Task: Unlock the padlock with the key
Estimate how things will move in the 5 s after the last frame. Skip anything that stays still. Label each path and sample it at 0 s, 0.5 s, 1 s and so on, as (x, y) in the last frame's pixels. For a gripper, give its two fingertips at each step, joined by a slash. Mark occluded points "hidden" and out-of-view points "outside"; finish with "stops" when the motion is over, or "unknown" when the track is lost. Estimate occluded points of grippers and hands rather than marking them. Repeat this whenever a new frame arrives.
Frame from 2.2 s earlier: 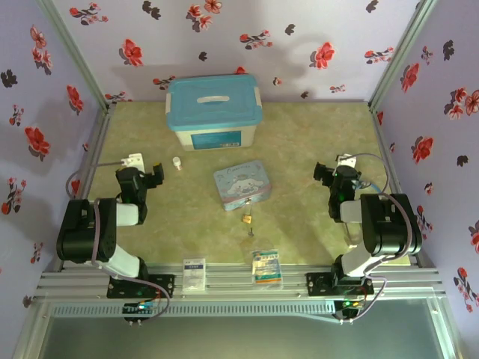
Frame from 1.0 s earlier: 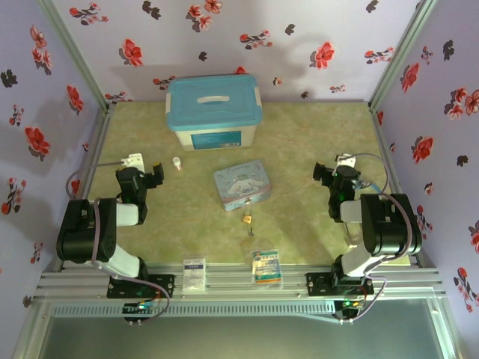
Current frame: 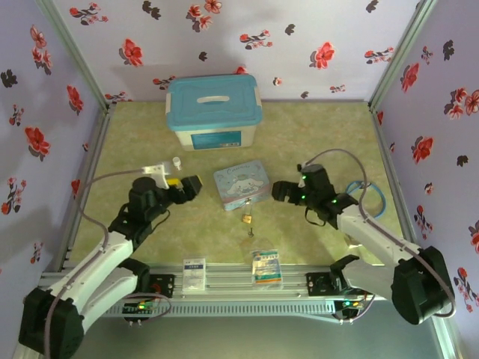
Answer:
small metal key: (251, 232) hidden hidden hidden hidden hidden (252, 221) hidden hidden hidden hidden
robot's left gripper: (178, 180)/(198, 176) (199, 203)/(219, 202) (204, 207)/(223, 204) (205, 207)/(224, 205) (206, 208)/(225, 206) (239, 206)/(248, 210) (250, 207)/(252, 208) (238, 211)/(240, 212) stops
robot's right gripper: (277, 188)/(299, 191) (254, 229)/(269, 226) (248, 233)/(257, 231) (250, 232)/(255, 231) (252, 231)/(252, 231) (251, 224)/(251, 224) (254, 222)/(254, 222) (277, 230)/(277, 230) (270, 232)/(271, 232) (263, 231)/(275, 227) (256, 230)/(268, 228)

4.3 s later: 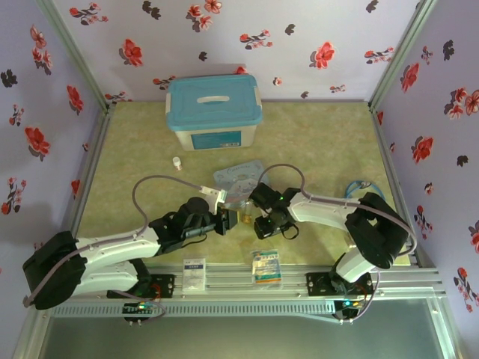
robot's left gripper: (236, 212)/(239, 213) (235, 213)/(239, 214) (235, 212)/(239, 214) (235, 213)/(239, 215) (235, 213)/(239, 214) (236, 212)/(241, 213) (235, 211)/(240, 211) (230, 210)/(238, 206) (237, 217)/(245, 213) (249, 220)/(254, 217) (248, 221)/(249, 221)
robot's right gripper: (263, 233)/(274, 229) (261, 230)/(271, 228) (257, 235)/(269, 232) (264, 235)/(268, 234) (266, 234)/(266, 234) (265, 237)/(269, 236) (270, 238)/(270, 238) (258, 232)/(258, 232) (250, 234)/(251, 234) (243, 237)/(244, 235) (245, 229)/(246, 228)

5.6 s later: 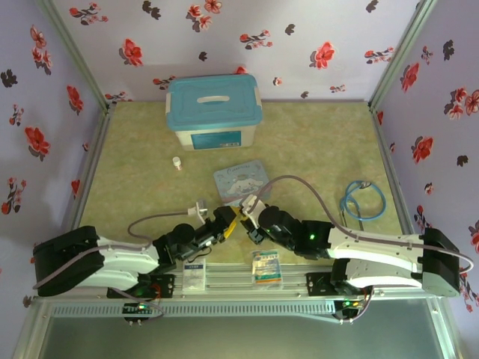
small metal key: hidden (228, 212) (226, 217) (227, 217) (229, 214) (234, 201) (237, 205) (241, 204) (242, 202) (251, 199) hidden
robot's left gripper: (236, 221)/(240, 210) (234, 219)/(230, 201) (229, 212)/(223, 200) (226, 212)/(223, 203) (225, 207)/(225, 207) (231, 185)/(231, 185) (238, 190)/(238, 190) (244, 189)/(244, 189) (244, 187)/(244, 187) (232, 181)/(240, 180) (237, 196)/(241, 189)
robot's right gripper: (243, 216)/(244, 215) (230, 212)/(231, 211) (229, 220)/(230, 219) (232, 218)/(233, 217) (233, 220)/(234, 218) (256, 199)/(272, 194) (252, 202)/(256, 195) (241, 207)/(244, 199) (243, 204)/(243, 204) (257, 201)/(257, 201) (252, 200)/(252, 200)

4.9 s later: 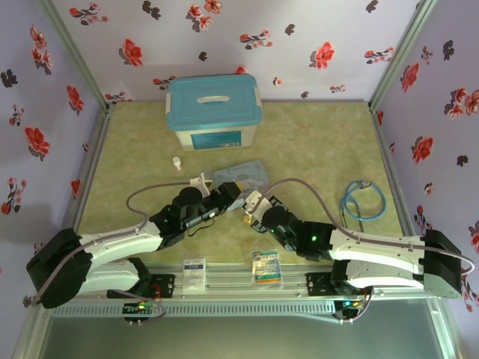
small metal key: hidden hidden hidden (246, 189) (242, 187) (237, 189) (234, 192) (235, 196) (239, 200) (256, 207) (272, 214)
robot's left gripper: (237, 194)/(242, 187) (243, 195)/(243, 193) (242, 192)/(242, 192) (242, 191)/(242, 191) (243, 183)/(243, 183) (236, 180)/(236, 180) (235, 180)/(235, 180) (230, 181)/(235, 177) (218, 191)/(230, 185) (234, 207)/(251, 205) (243, 207)/(259, 206)
robot's right gripper: (253, 200)/(253, 200) (245, 206)/(245, 206) (240, 208)/(246, 202) (256, 198)/(273, 189) (244, 187)/(246, 191) (236, 193)/(236, 194) (233, 197)/(233, 197) (236, 198)/(236, 198) (244, 202)/(244, 202) (278, 208)/(278, 208) (283, 217)/(283, 217)

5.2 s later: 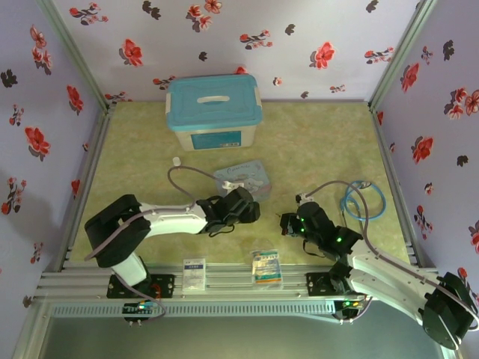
robot's left gripper: (242, 209)/(256, 209) (242, 213)/(252, 213) (246, 214)/(253, 214) (249, 214)/(255, 213) (249, 213)/(253, 211) (252, 206)/(253, 205) (249, 212)/(258, 207) (250, 209)/(258, 205) (257, 206)/(261, 204) stops
robot's right gripper: (283, 217)/(283, 217) (282, 217)/(282, 217) (282, 218)/(282, 218) (279, 220)/(279, 220) (269, 223)/(269, 223) (276, 219)/(276, 219) (278, 219)/(278, 219) (282, 217)/(282, 217) (283, 219)/(283, 219) (278, 222)/(278, 222) (281, 214)/(281, 214)

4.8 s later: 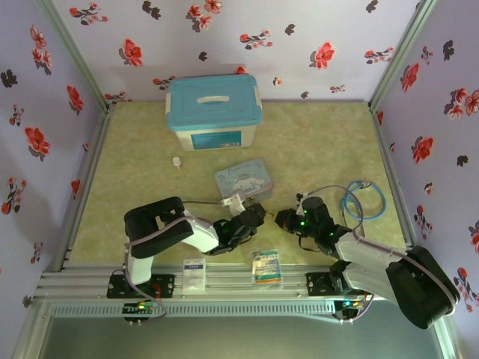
small metal key: (272, 215) (270, 216) (270, 213) (270, 210) (269, 212) (268, 214) (268, 212) (268, 210) (268, 207) (267, 203) (266, 202)
brass padlock: (259, 207) (258, 205) (258, 205) (258, 204) (257, 204) (257, 203) (257, 202) (257, 201) (257, 200) (257, 197) (257, 196)
light blue cartoon tin box: (244, 183) (243, 181) (242, 181) (242, 181) (242, 181) (242, 180) (242, 179) (242, 178) (242, 177) (241, 175) (240, 174)
robot's left gripper: (260, 207)/(261, 206) (260, 205)/(261, 204) (259, 205)/(260, 204) (259, 204)/(260, 203) (257, 203)/(258, 202) (257, 203)/(258, 202) (258, 202)/(259, 201) (258, 201)/(259, 201) (258, 200)/(259, 200) stops
robot's right gripper: (276, 217)/(276, 217) (275, 218)/(275, 218) (273, 214)/(273, 214) (274, 211)/(274, 211) (273, 214)/(273, 214) (273, 216)/(273, 216) (271, 213)/(271, 213) (272, 211)/(272, 211) (271, 210)/(271, 210) (271, 206)/(271, 206) (270, 202)/(270, 202)

